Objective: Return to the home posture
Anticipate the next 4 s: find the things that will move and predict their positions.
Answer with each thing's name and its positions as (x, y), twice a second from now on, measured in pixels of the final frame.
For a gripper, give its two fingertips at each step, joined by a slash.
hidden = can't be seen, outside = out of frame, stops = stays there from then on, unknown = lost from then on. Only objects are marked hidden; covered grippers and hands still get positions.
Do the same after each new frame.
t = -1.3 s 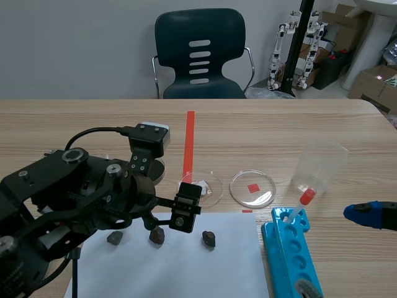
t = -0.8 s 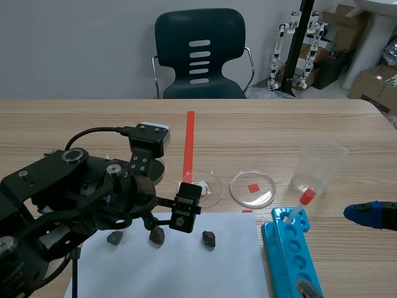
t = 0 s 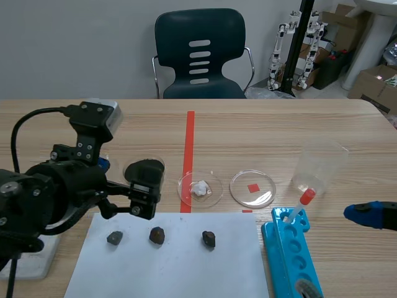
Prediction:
robot's left gripper: (112, 167)/(157, 178) (56, 161)/(101, 174) outside/(33, 183) outside/(15, 180) outside/(13, 185) outside/(15, 191) stops

